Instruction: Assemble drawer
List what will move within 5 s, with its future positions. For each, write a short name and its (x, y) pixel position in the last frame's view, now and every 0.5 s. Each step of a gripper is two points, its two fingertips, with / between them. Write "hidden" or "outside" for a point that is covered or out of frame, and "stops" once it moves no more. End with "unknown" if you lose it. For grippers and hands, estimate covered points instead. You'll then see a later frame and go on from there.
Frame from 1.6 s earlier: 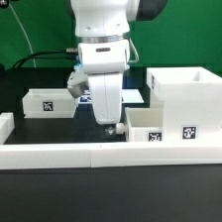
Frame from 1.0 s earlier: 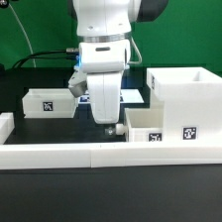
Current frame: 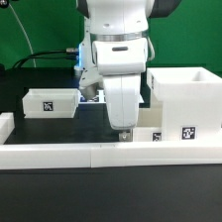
white drawer with knob: (154, 129) (154, 128) (153, 128) (154, 128) (156, 129) (159, 129) (159, 129) (159, 129) (164, 129) (175, 129) (177, 129)
gripper: (124, 139)/(123, 122) (115, 139)/(114, 122) (107, 137)/(107, 120) (114, 137)/(111, 120) (129, 141)/(122, 123) (131, 141)/(123, 123) (130, 141)/(124, 123) (118, 138)/(112, 120) (119, 130)/(113, 113) (130, 131)/(124, 114) (130, 131)/(125, 113)

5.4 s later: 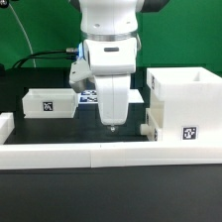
gripper: (112, 130)/(110, 113) (100, 119)/(100, 104) (90, 111)/(92, 97) (87, 111)/(97, 98) (69, 98)/(94, 90) (60, 93)/(91, 88) (62, 93)/(93, 89) (60, 95)/(89, 93) (63, 106)/(92, 104) (65, 106)/(88, 104) (77, 105)/(79, 105)

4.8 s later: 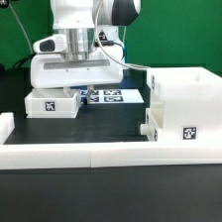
white drawer with knob: (53, 103) (57, 104) (61, 104) (75, 98) (92, 94) (96, 94) (102, 98) (109, 101) (114, 102) (118, 103) (122, 104)
gripper: (74, 105)/(83, 105) (77, 105)/(79, 105) (79, 105)/(80, 105) (95, 97)/(97, 97) (113, 93)/(115, 93) (113, 94)/(115, 94) (112, 95)/(113, 95) (108, 99)/(108, 98) (103, 100)/(103, 100) (106, 102)/(106, 101) (111, 103)/(111, 102)

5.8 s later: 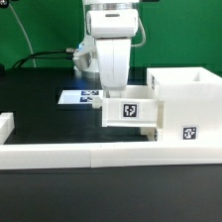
white drawer with knob: (127, 106) (129, 106) (130, 106) stops
gripper: (114, 104)/(114, 103) (115, 104)/(115, 103) (117, 104)/(117, 103) (117, 105)/(117, 104) (119, 105)/(119, 104) (118, 104)/(118, 104) (118, 104)/(118, 103) (118, 105)/(118, 104) (116, 105)/(116, 105) stops

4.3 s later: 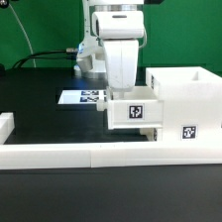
white drawer with knob: (133, 107) (131, 107) (132, 107) (133, 107) (137, 106) (141, 106) (145, 106) (147, 106) (147, 106) (147, 106) (150, 105)
gripper: (117, 105)/(117, 105) (116, 105)/(116, 104) (117, 104)/(116, 103) (117, 104)/(116, 103) (116, 104)/(116, 103) (124, 103)/(124, 103) (128, 104)/(127, 103) (128, 94)/(123, 86) (106, 83)/(102, 74) (92, 98)/(89, 87) (95, 109)/(93, 95)

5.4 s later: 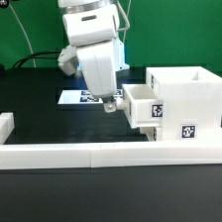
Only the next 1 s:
white drawer with knob: (152, 105) (170, 105) (177, 105)
gripper: (112, 109)/(111, 94) (133, 109)/(132, 95) (120, 111)/(120, 96)

